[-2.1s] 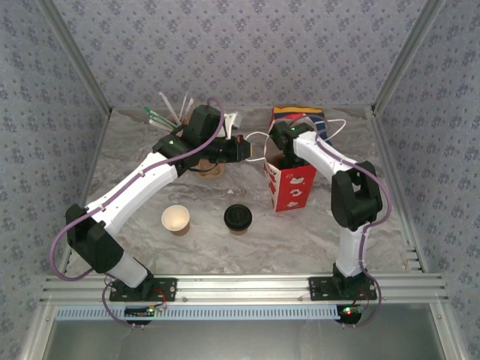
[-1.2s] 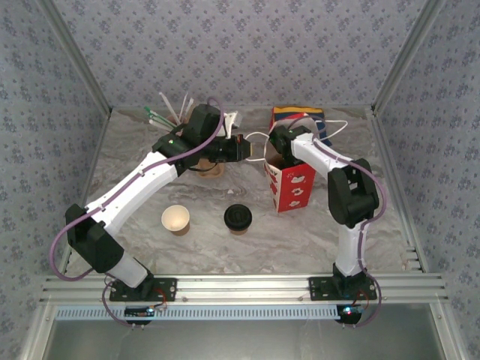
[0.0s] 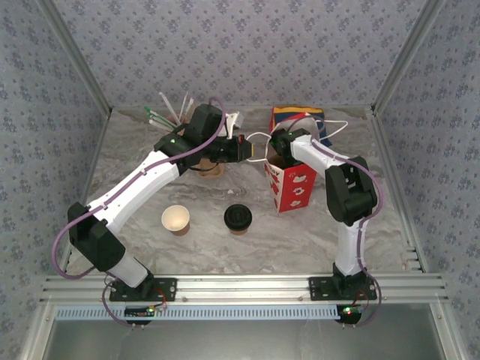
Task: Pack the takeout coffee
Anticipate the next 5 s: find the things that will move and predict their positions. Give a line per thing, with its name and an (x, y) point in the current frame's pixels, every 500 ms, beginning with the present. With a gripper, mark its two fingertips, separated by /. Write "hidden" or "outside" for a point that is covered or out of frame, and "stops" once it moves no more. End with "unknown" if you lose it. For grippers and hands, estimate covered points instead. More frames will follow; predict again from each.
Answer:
robot's right gripper: (301, 186)/(302, 185) (301, 186)/(302, 185) (301, 185)/(302, 185) (301, 186)/(303, 185) (300, 186)/(301, 185) (302, 186)/(303, 186) (302, 187)/(303, 186) (299, 186)/(300, 186) (296, 184)/(298, 183) (296, 182)/(297, 182) (290, 173)/(291, 173)

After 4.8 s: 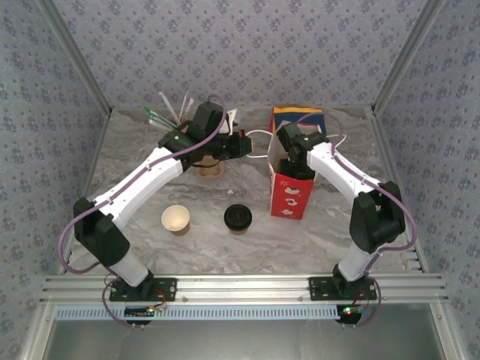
robot's left gripper: (251, 148)/(252, 148) (250, 148)/(251, 148) (251, 149)/(251, 149) (249, 148)/(249, 148) (248, 149)/(248, 149) (248, 149)/(248, 149) (247, 147)/(249, 147) (224, 140)/(243, 136) (182, 151)/(206, 143) (170, 175)/(194, 166) (160, 192)/(184, 181)
robot's right gripper: (293, 179)/(294, 179) (287, 169)/(288, 169) (287, 170)/(290, 170) (293, 171)/(297, 171) (292, 167)/(296, 167) (283, 155)/(288, 155) (282, 142)/(290, 143) (271, 150)/(286, 151) (248, 174)/(267, 173) (231, 196)/(252, 193) (223, 211)/(246, 208)

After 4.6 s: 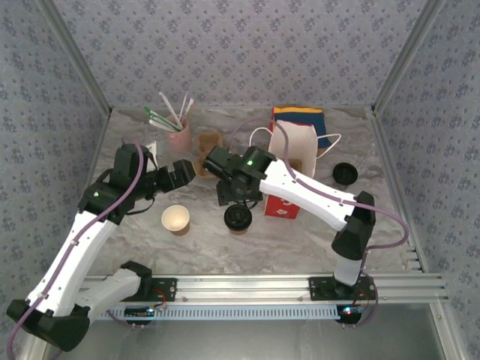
coffee cup with black lid: (238, 219) (238, 219) (238, 219) (237, 219) (237, 219) (236, 219) (236, 218) (235, 212) (235, 199) (242, 191) (266, 178)
robot's left gripper: (167, 180)/(191, 170) (159, 195)/(183, 184) (158, 196)/(183, 185) (159, 196)/(183, 185) (159, 197)/(183, 186) (159, 197)/(183, 186) (159, 197)/(183, 186) (160, 195)/(185, 184) (161, 193)/(186, 182) (163, 188)/(187, 177) (167, 184)/(191, 173)
robot's right gripper: (227, 199)/(249, 196) (225, 213)/(249, 210) (227, 219)/(250, 215) (227, 218)/(249, 215) (226, 219)/(248, 216) (226, 219)/(248, 216) (227, 219)/(247, 216) (226, 214)/(245, 211) (226, 198)/(246, 195) (233, 193)/(253, 190) (260, 181)/(281, 179)

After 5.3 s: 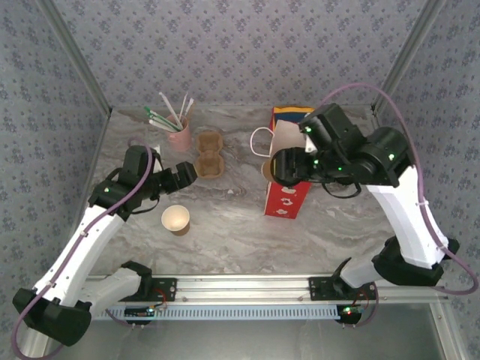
red paper bag: (290, 171) (290, 171) (290, 171) (290, 171) (290, 171) (291, 175) (293, 179) stops
coffee cup with black lid: (282, 168) (300, 153) (295, 159) (290, 165) (288, 172) hidden hidden hidden hidden hidden hidden
robot's left gripper: (169, 184)/(193, 173) (178, 182)/(202, 173) (211, 183)/(233, 179) (220, 184)/(242, 181) (220, 183)/(242, 181) (217, 180)/(239, 177) stops
robot's right gripper: (280, 169)/(301, 171) (297, 150)/(316, 156) (286, 148)/(305, 155) (284, 159)/(302, 166) (280, 169)/(297, 174) (280, 187)/(298, 190) (286, 195)/(303, 195) stops

